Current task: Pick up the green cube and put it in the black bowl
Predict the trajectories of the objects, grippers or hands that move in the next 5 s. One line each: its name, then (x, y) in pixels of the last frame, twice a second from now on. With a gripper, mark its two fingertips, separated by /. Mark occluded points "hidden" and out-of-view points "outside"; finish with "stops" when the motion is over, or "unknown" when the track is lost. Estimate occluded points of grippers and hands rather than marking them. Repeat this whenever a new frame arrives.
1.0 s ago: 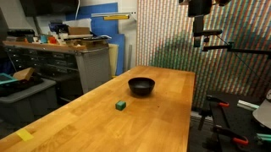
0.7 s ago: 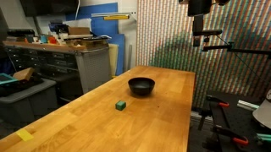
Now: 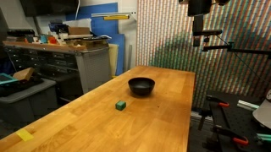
gripper: (196, 45)/(196, 47) (196, 45)/(196, 47) (194, 47)/(194, 49) (178, 59)/(177, 64) (157, 76)/(151, 84) (140, 85)/(129, 93) (127, 94)/(115, 104) (122, 99)/(110, 109) (122, 97)/(110, 107) (126, 98)/(115, 108) (125, 103)/(119, 108)

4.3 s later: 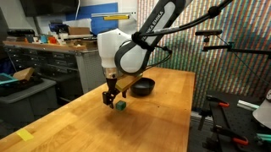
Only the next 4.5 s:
green cube: (121, 106) (120, 103) (120, 100) (121, 95) (124, 85) (130, 81) (136, 81) hidden hidden hidden
gripper: (124, 97)/(112, 107) (126, 102)/(119, 108) (124, 102)/(118, 107) (124, 94)/(118, 98) (128, 84)/(122, 87) (133, 79)/(127, 81) (139, 80)/(133, 82) (143, 84)/(137, 86) (145, 81)/(134, 85) (144, 74)/(133, 77)

